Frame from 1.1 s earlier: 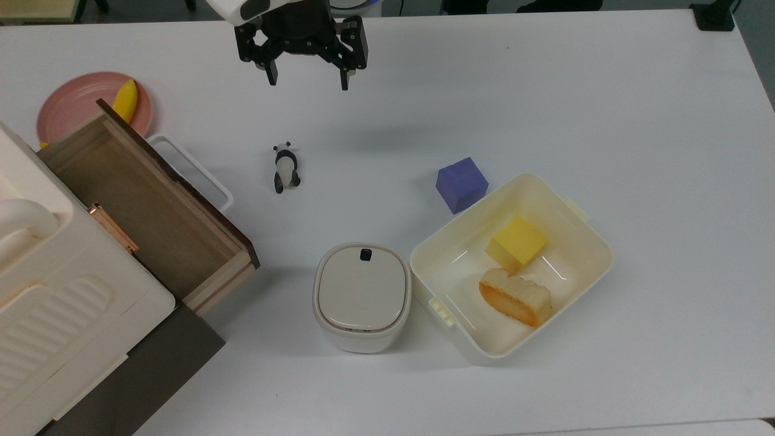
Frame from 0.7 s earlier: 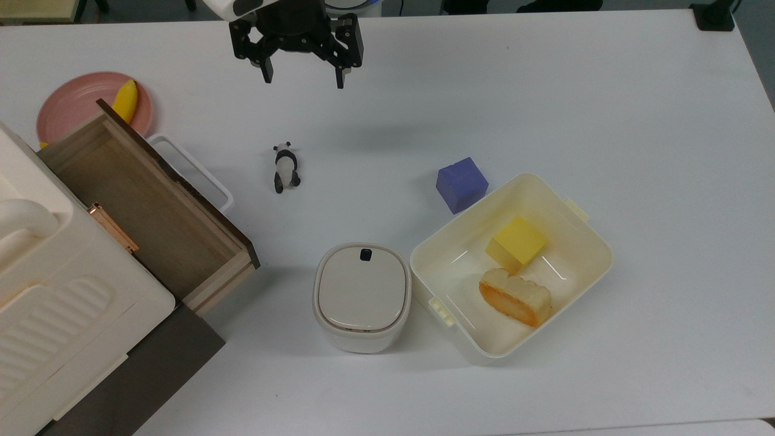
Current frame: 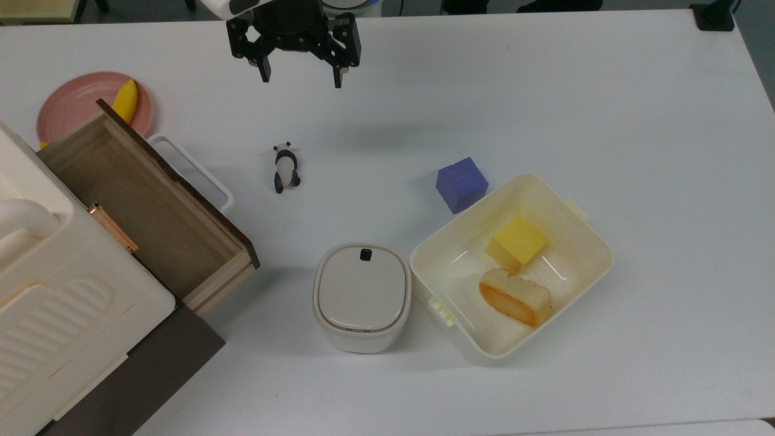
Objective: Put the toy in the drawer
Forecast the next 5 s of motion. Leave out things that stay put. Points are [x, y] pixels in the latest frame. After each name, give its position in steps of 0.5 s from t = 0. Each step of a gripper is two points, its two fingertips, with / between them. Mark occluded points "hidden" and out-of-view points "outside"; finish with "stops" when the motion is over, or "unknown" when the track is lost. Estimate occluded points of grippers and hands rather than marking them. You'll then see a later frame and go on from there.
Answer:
gripper: [270, 77]/[335, 82] [269, 77]/[335, 81] [276, 80]/[341, 84] [290, 108]/[352, 110] [291, 123]/[351, 124] [290, 131]/[342, 125] [270, 140]/[317, 134] [263, 147]/[305, 141] [272, 159]/[294, 156] [281, 140]/[282, 140] [272, 148]/[301, 143]

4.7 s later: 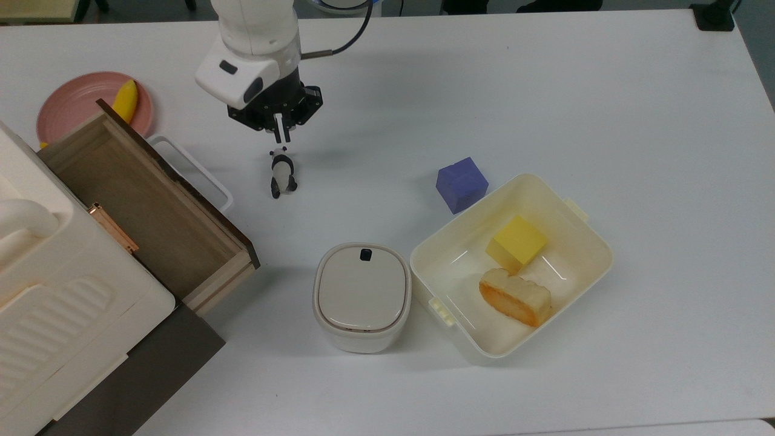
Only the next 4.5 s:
panda toy: [282, 173] [282, 173] [286, 173] [283, 171] [254, 173] [176, 192] [143, 205] [148, 218] stops
gripper: [279, 139]/[286, 138] [265, 157]/[310, 149] [278, 167]/[300, 162] [272, 166]/[295, 162] [269, 162]/[296, 158] [161, 194]/[188, 197] [142, 203]/[167, 206] [137, 206]/[169, 210] [134, 194]/[195, 204] [237, 142]/[299, 144]

